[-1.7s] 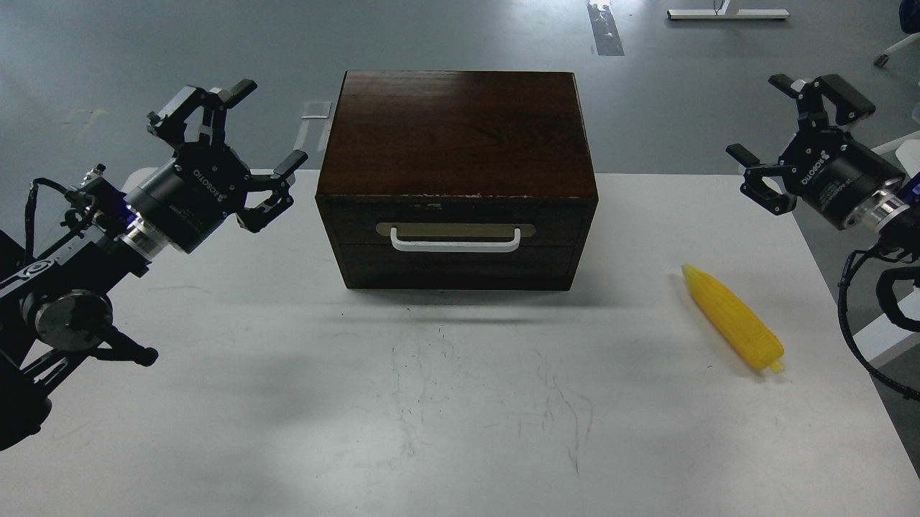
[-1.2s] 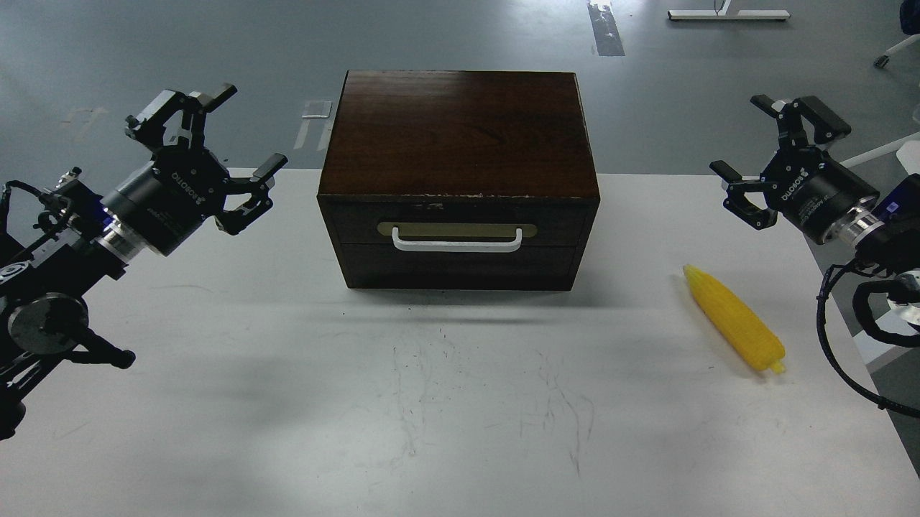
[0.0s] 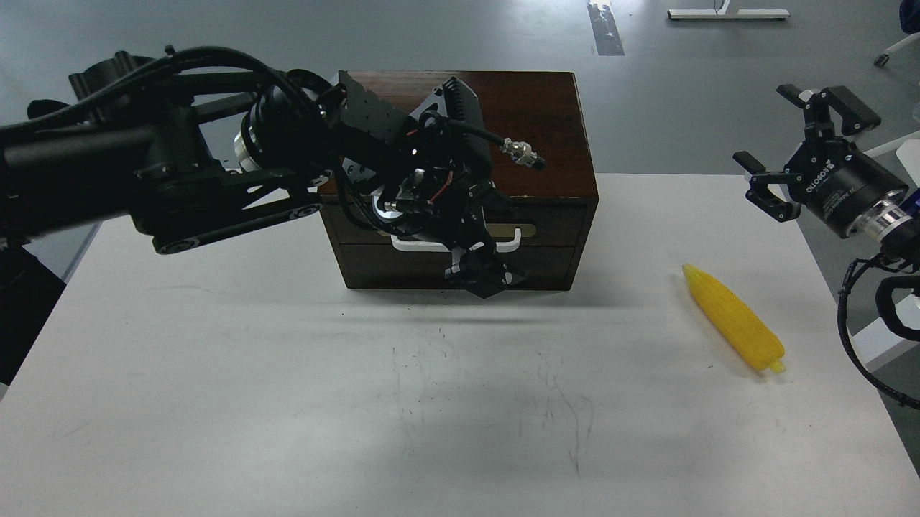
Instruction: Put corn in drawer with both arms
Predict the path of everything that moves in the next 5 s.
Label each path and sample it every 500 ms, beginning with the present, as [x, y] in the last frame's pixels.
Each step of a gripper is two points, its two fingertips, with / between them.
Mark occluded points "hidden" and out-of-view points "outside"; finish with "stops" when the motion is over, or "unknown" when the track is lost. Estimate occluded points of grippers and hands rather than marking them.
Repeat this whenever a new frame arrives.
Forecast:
wooden drawer with white handle: [456, 225] [456, 225] [456, 226] [456, 227] [456, 228] [456, 246] [456, 270] [456, 279] stops
robot's left gripper: [520, 279]/[508, 212] [485, 281]/[477, 217] [472, 288]/[463, 226] [467, 296]/[458, 235] [465, 311]/[457, 249] [487, 367]/[489, 299] [477, 421]/[488, 347] [512, 381]/[513, 303] [456, 14]/[438, 62] outside/[274, 77] [201, 18]/[258, 89]
robot's right gripper: [784, 88]/[740, 150] [786, 88]/[743, 150] [790, 89]/[746, 151] [790, 90]/[746, 151] [794, 89]/[750, 151] [795, 89]/[751, 151] [796, 89]/[752, 151] [801, 87]/[756, 149] [815, 86]/[769, 149] [792, 121]/[776, 180] [759, 247]/[802, 253]

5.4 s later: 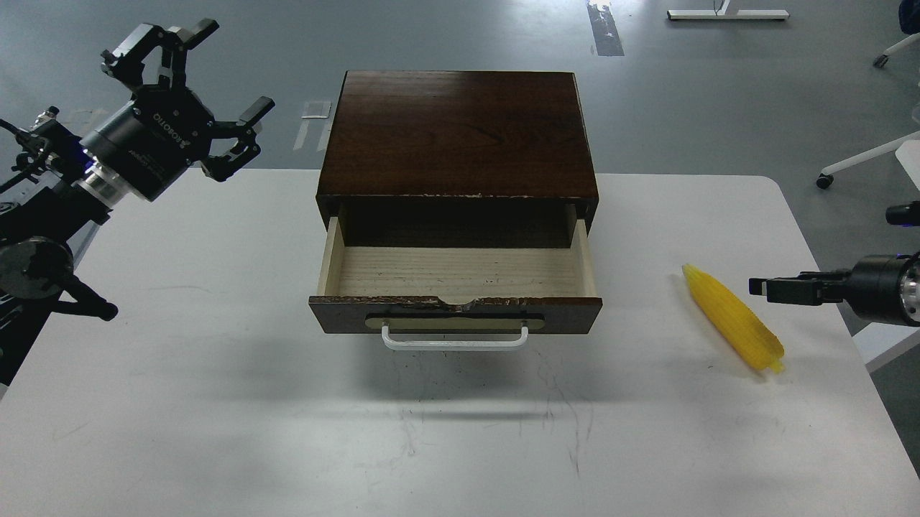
yellow corn cob: [735, 317] [735, 317] [732, 317] [712, 227] [620, 157] [476, 179] [462, 237] [469, 261] [477, 265] stops
robot's left gripper: [203, 17]/[260, 88] [202, 16]/[258, 88] [200, 18]/[257, 89] [199, 16]/[257, 88] [199, 13]/[257, 85] [193, 6]/[253, 79] [190, 2]/[251, 76] [190, 3]/[251, 76] [189, 2]/[250, 75] [190, 3]/[251, 76] [200, 25]/[257, 95]
robot's right gripper: [750, 286]/[797, 281] [720, 303]/[764, 290] [726, 325]/[747, 320] [716, 273]/[718, 272] [625, 114]/[628, 111] [485, 196]/[486, 190] [473, 265]/[475, 240] [478, 286]/[481, 238] [453, 223]/[467, 169] outside/[624, 21] [732, 76]/[703, 134]

